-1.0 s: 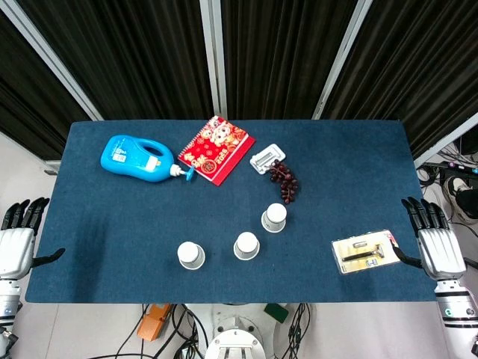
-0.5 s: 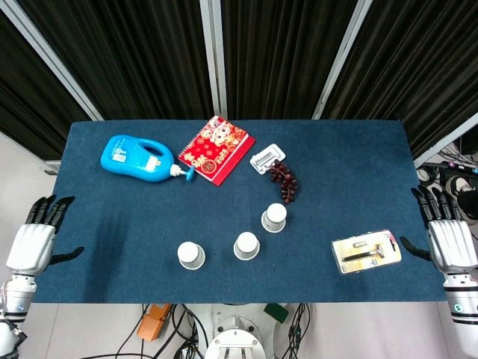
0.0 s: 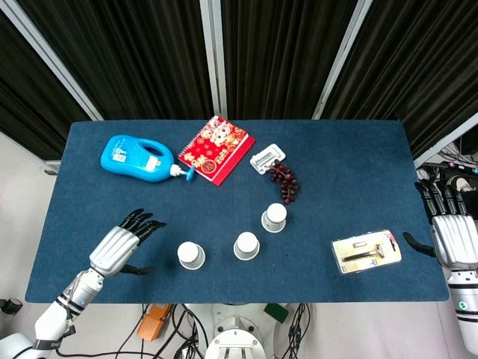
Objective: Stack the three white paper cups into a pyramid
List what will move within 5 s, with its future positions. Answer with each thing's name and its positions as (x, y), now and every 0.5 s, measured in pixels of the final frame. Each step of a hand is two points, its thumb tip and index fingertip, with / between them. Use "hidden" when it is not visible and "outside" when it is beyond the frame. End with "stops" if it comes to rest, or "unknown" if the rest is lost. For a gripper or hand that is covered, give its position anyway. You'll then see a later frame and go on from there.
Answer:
white paper cup: (191, 255) (191, 255) (191, 254) (196, 251) (213, 246) (222, 246) stops
white paper cup: (274, 218) (274, 218) (274, 218) (274, 218) (274, 218) (274, 218) (274, 218) (274, 218) (267, 217) (254, 217) (235, 234)
left robot hand: (155, 268)/(166, 224) (180, 269)/(186, 232) (190, 266)/(192, 236) (196, 261)/(195, 234) (213, 255)/(214, 228) (218, 254)/(220, 223) (193, 247)/(197, 207) (143, 229)/(135, 191) (132, 229)/(122, 191) (124, 230)/(113, 192) (121, 233)/(109, 195)
right robot hand: (404, 233)/(415, 182) (401, 234)/(412, 184) (400, 235)/(410, 185) (402, 236)/(413, 186) (406, 236)/(417, 187) (395, 237)/(402, 188) (342, 233)/(334, 190) (289, 225)/(273, 195) (276, 223)/(261, 199) (264, 223)/(249, 200) (245, 240)/(226, 218)

